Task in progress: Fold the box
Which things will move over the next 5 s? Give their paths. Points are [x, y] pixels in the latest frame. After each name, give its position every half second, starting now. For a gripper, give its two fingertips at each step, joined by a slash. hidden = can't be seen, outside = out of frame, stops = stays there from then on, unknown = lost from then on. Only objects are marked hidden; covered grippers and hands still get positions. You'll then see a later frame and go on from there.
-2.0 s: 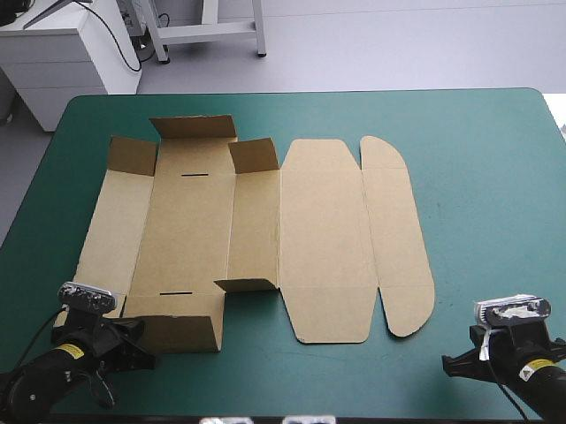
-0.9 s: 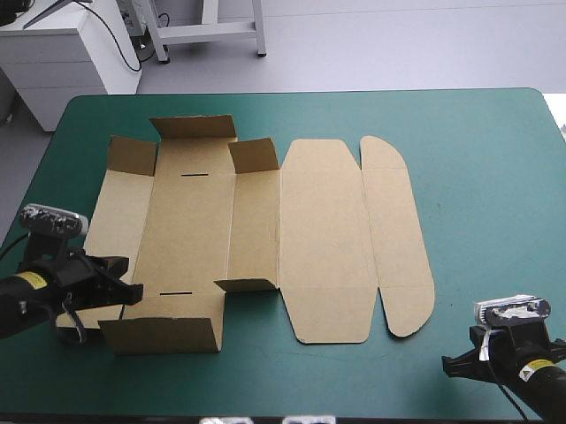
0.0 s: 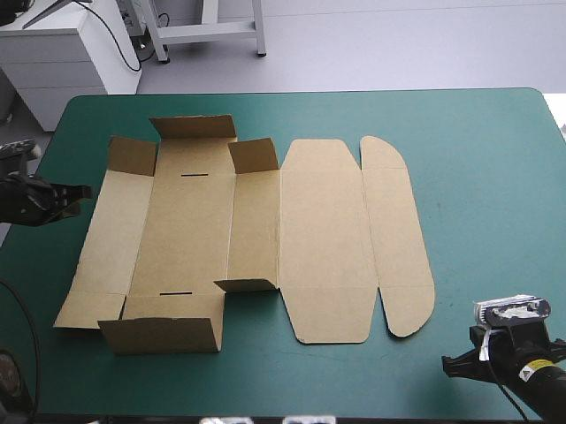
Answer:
brown cardboard box: [245, 236] [245, 236] [245, 236] [245, 236] [246, 236] [256, 234] [312, 237] [342, 242] [344, 250] [350, 262] [353, 268]
left gripper: [79, 207]/[78, 212] [46, 227]/[42, 233] [59, 229]/[44, 243] [93, 245]/[80, 258] [116, 251]/[112, 255] [135, 245]/[132, 247] [198, 170]/[195, 169] [248, 130]/[246, 126] [284, 127]/[282, 123] [310, 152]/[309, 148] [317, 169]/[317, 165]
right gripper: [471, 331]/[476, 328] [471, 331]/[476, 328] [471, 330]/[476, 327] [471, 329]/[476, 326] [471, 329]/[476, 326] [472, 330]/[476, 326] [474, 330]/[478, 326] [476, 330]/[480, 326] [477, 330]/[481, 326] [478, 330]/[482, 326] [486, 301]/[491, 296]

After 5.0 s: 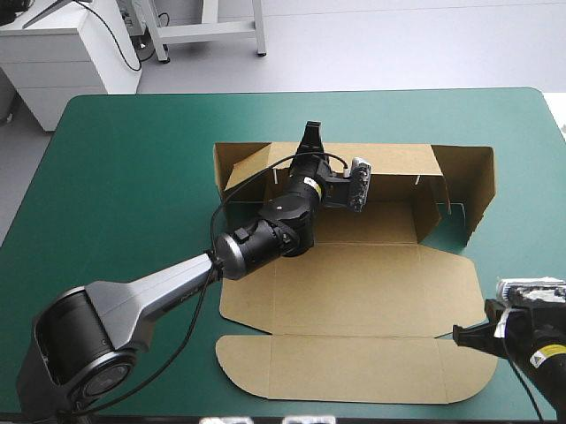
left gripper: [317, 170]/[317, 165] [316, 167]/[316, 163] [317, 167]/[317, 163] [317, 167]/[317, 163] [318, 167]/[318, 163] [318, 168]/[318, 163] [318, 168]/[318, 163] [318, 168]/[318, 163] [318, 168]/[318, 164] [317, 168]/[317, 164] [316, 182]/[317, 151]
right gripper: [486, 306]/[491, 301] [494, 208]/[500, 205] [479, 128]/[485, 125] [454, 136]/[459, 134] [446, 157]/[451, 155] [439, 178]/[444, 177] [435, 201]/[441, 199] [425, 211]/[440, 206] [409, 205]/[434, 198] [409, 196]/[427, 192] [409, 191]/[423, 188]

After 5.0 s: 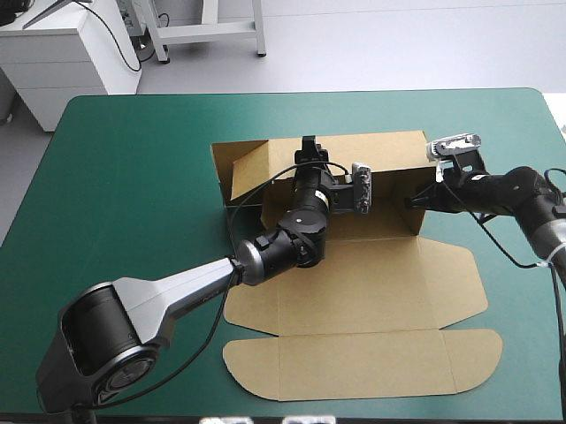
brown cardboard box: [348, 265] [363, 270] [361, 268] [355, 279] [345, 287] [336, 293] [332, 294] [343, 293] stops
left gripper: [316, 183]/[317, 150] [336, 204]/[339, 169] [359, 231]/[365, 187] [298, 208]/[263, 146] [185, 159]/[139, 131] [126, 155]/[82, 144] [118, 175]/[79, 165] [119, 183]/[81, 173] [122, 185]/[84, 176] stops
right gripper: [409, 191]/[423, 188] [413, 189]/[426, 186] [415, 188]/[427, 186] [416, 197]/[427, 195] [421, 209]/[432, 207] [424, 221]/[434, 220] [421, 222]/[430, 222] [390, 199]/[398, 197] [376, 195]/[389, 191] [380, 196]/[398, 192] [386, 193]/[407, 188]

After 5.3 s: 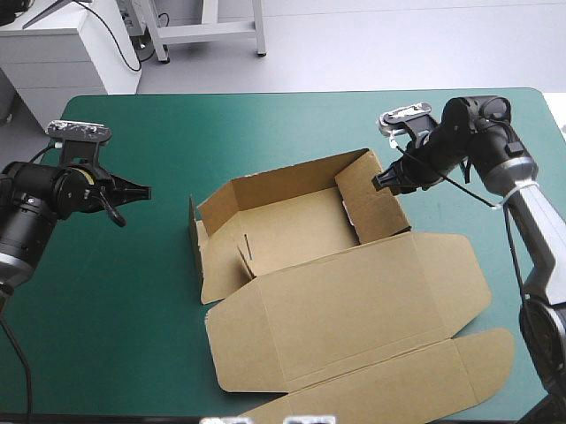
brown cardboard box: [341, 294] [338, 289] [335, 285] [328, 272] [316, 253] [305, 235] [293, 239] [288, 245] [290, 249] [291, 253] [286, 259]
left gripper: [125, 189]/[86, 180] [120, 189]/[82, 179] [115, 189]/[79, 179] [127, 182]/[98, 178] [150, 170]/[132, 177] [173, 157]/[165, 177] [178, 167]/[169, 183] [184, 177]/[177, 188] [195, 184]/[189, 193] [202, 190]/[190, 201] [198, 200]/[178, 207]
right gripper: [389, 191]/[411, 186] [384, 190]/[401, 186] [380, 189]/[390, 186] [377, 178]/[385, 176] [377, 160]/[385, 158] [377, 142]/[385, 140] [359, 145]/[367, 143] [345, 150]/[353, 148] [342, 155]/[350, 152] [339, 158]/[347, 156] [328, 163]/[336, 160]

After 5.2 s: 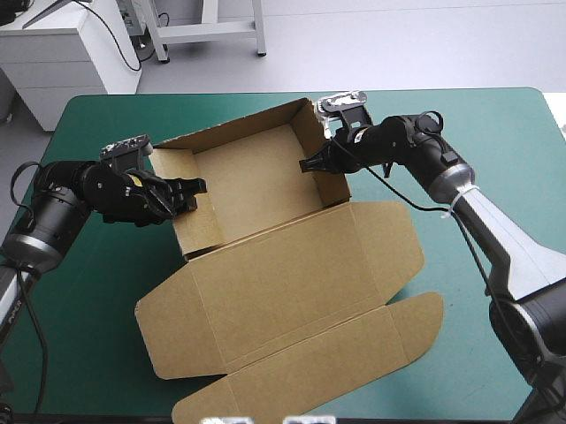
brown cardboard box: [284, 261] [297, 249] [312, 259] [311, 289] [311, 294] [305, 294] stops
left gripper: [196, 203]/[173, 209] [201, 188]/[185, 192] [219, 188]/[208, 189] [237, 210]/[228, 210] [242, 215]/[232, 215] [257, 219]/[229, 217] [248, 187]/[216, 184] [177, 115]/[129, 109] [147, 198]/[99, 190] [148, 288]/[111, 279] [150, 335]/[120, 325]
right gripper: [325, 165]/[333, 162] [350, 158]/[358, 156] [372, 170]/[381, 169] [379, 213]/[388, 212] [377, 223]/[386, 222] [367, 228]/[391, 224] [366, 208]/[395, 204] [367, 199]/[397, 194] [369, 196]/[399, 193] [366, 206]/[397, 203] [368, 213]/[393, 210]

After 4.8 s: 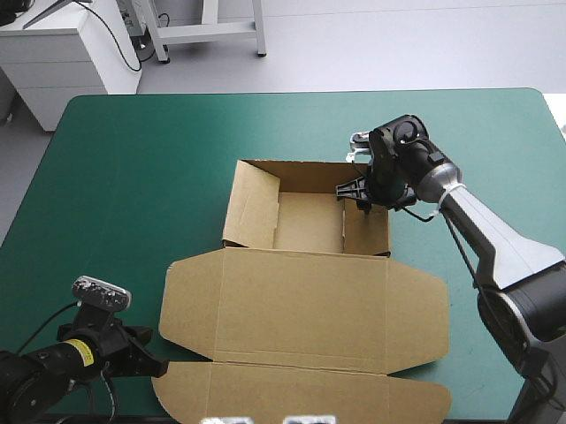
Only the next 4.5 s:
brown cardboard box: [304, 294] [308, 293] [311, 292] [395, 267] [482, 261] [485, 264] [488, 267] stops
left gripper: [150, 333]/[119, 322] [149, 337]/[120, 327] [148, 341]/[121, 331] [148, 341]/[121, 331] [148, 341]/[121, 331] [143, 343]/[118, 334] [137, 345]/[114, 337] [133, 347]/[113, 339] [133, 346]/[118, 340] [132, 345]/[123, 340]
right gripper: [364, 212]/[395, 208] [371, 215]/[391, 212] [378, 217]/[387, 216] [435, 201]/[443, 201] outside outside outside outside outside [485, 324]/[517, 314]

